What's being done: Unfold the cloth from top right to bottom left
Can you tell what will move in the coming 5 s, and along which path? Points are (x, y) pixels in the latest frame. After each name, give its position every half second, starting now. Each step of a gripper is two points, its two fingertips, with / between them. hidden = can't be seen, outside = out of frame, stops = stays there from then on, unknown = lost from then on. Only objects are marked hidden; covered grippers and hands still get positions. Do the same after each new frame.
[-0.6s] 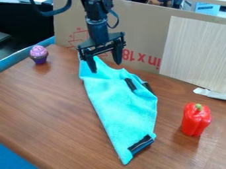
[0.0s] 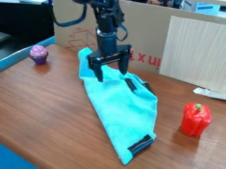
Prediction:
turquoise cloth with black tape: (120, 104) (120, 104) (120, 104) (121, 105) (121, 104) (115, 103) (111, 104) (105, 105) (99, 106) (88, 107) (74, 109)
blue cube: hidden hidden hidden hidden hidden hidden (102, 93) (99, 94) (96, 94) (86, 96) (73, 97)
black robot gripper: (101, 82)/(124, 74) (107, 81)/(129, 75) (113, 80)/(135, 76) (118, 85)/(132, 83) (125, 84)/(130, 84) (101, 79)/(107, 77) (77, 79)/(83, 77) (65, 90)/(70, 87) (52, 100)/(58, 97) (39, 103)/(45, 100) (26, 101)/(32, 99)

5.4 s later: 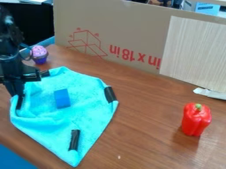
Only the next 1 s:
black robot gripper: (16, 99)/(22, 97) (12, 101)/(28, 99) (6, 100)/(32, 98)

